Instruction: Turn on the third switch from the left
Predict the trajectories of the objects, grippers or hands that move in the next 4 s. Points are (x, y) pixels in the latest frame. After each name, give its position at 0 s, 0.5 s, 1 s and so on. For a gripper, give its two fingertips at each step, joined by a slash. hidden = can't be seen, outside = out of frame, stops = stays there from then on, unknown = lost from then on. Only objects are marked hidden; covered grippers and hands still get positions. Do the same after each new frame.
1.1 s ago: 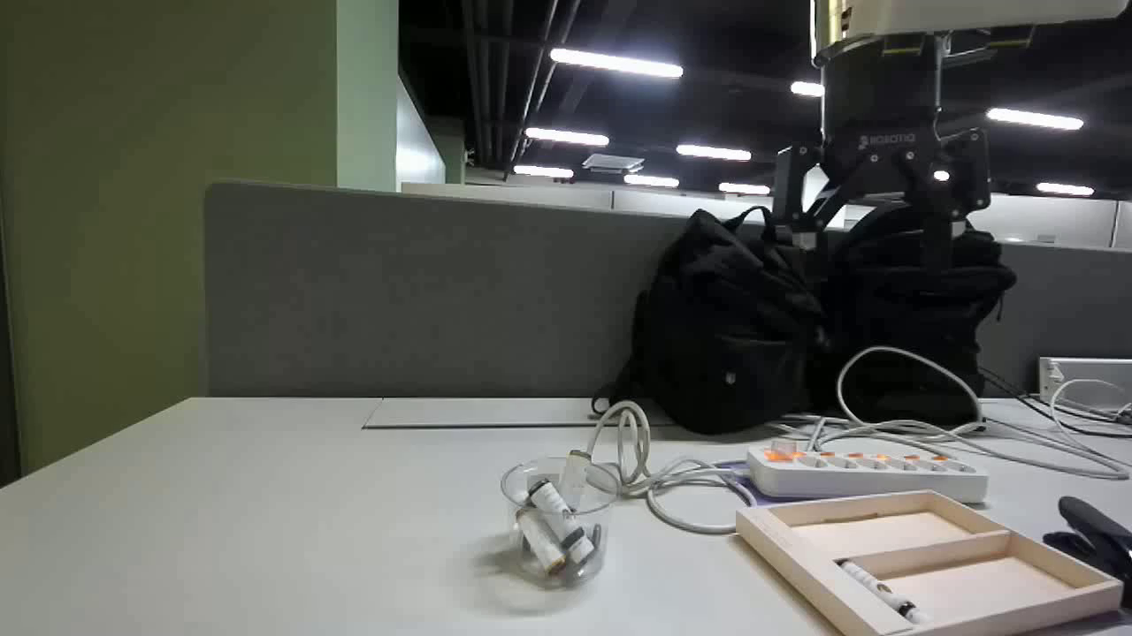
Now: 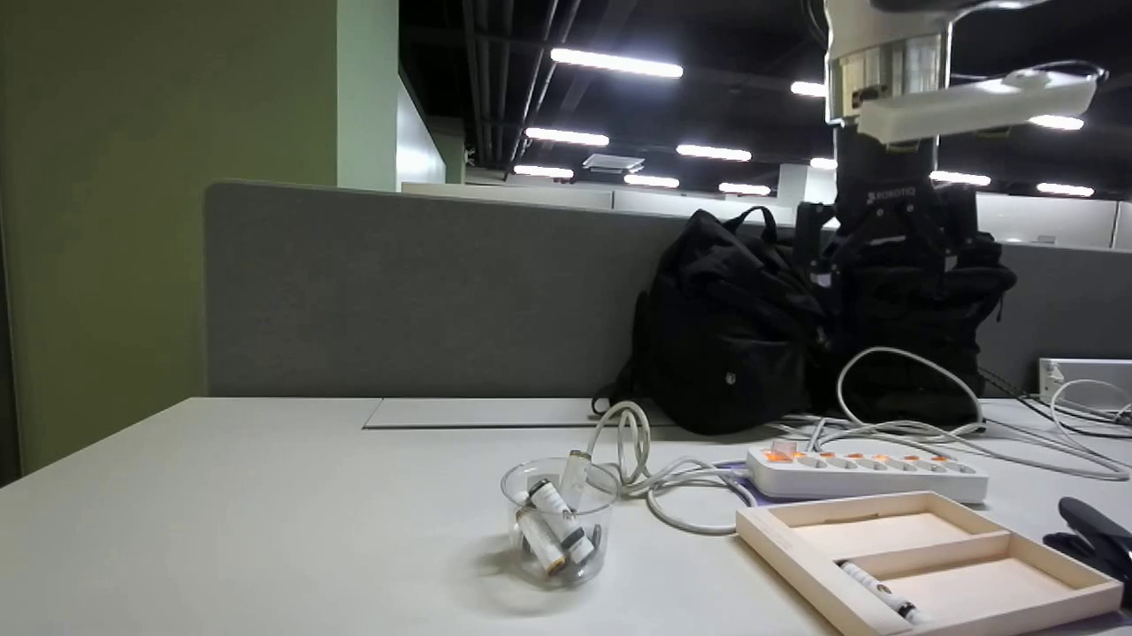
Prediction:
black robot gripper: (830, 323)/(941, 320) (838, 364)/(932, 363) (851, 374)/(926, 375) (854, 395)/(894, 397) (842, 419)/(861, 420) (835, 435)/(849, 436) (829, 452)/(838, 452) stops

